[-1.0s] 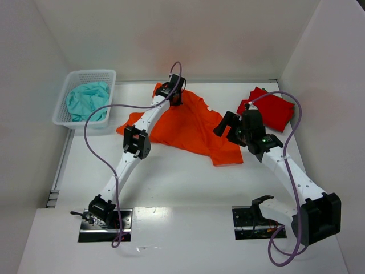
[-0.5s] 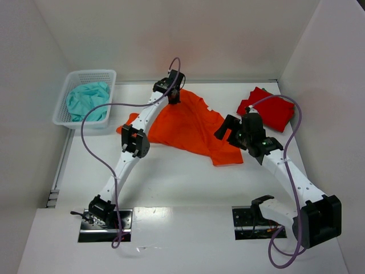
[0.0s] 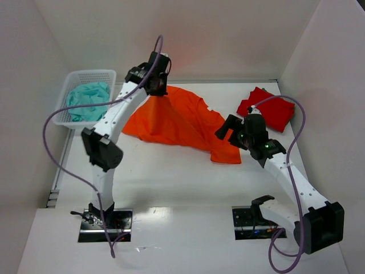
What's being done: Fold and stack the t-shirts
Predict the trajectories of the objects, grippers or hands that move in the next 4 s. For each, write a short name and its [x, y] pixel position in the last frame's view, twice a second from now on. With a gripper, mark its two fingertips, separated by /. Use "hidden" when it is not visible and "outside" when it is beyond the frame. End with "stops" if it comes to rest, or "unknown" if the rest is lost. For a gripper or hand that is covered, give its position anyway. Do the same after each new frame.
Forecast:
orange t-shirt: [180, 123] [184, 130] [179, 132] stops
robot's left gripper: [161, 94]/[161, 94] [141, 150]/[154, 149] [138, 170]/[154, 165] [133, 175]/[148, 168] [133, 179]/[145, 173] [139, 176]/[139, 176] [139, 172]/[139, 172] stops
robot's right gripper: [216, 133]/[232, 140] [217, 135]/[233, 142] [218, 135]/[234, 142] [217, 136]/[233, 144] [217, 136]/[233, 144] [219, 139]/[235, 148] [224, 150]/[239, 161] [233, 156]/[246, 169] [237, 160]/[242, 164]

